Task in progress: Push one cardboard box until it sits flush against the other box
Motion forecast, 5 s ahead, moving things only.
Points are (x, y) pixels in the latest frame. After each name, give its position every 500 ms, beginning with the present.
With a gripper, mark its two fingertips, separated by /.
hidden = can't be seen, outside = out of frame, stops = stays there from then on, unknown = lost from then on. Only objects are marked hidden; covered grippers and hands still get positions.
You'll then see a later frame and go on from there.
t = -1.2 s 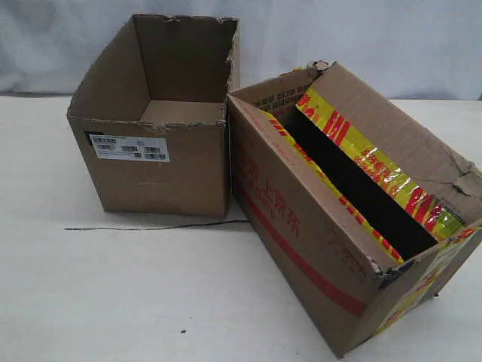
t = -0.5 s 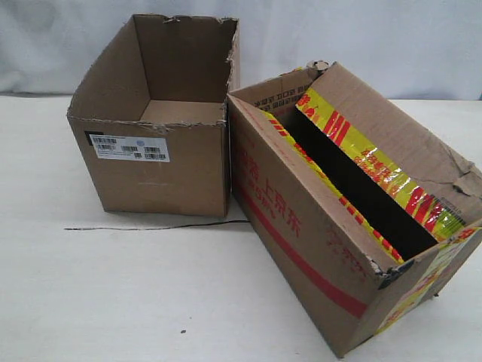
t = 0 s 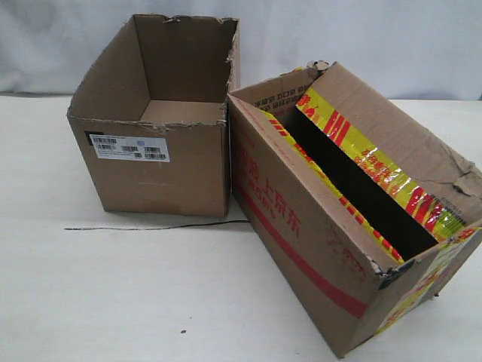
cardboard box with yellow tape: (350, 200) (348, 198) (343, 188) (332, 162) (311, 131) (298, 113) stops
black gripper: outside (413, 284)/(411, 296) (372, 280)/(370, 293) (344, 241)/(343, 252) (301, 215)/(301, 224) (286, 188)/(287, 197) (333, 179)/(334, 190) (416, 218)/(414, 227) (479, 261)/(476, 267) outside outside

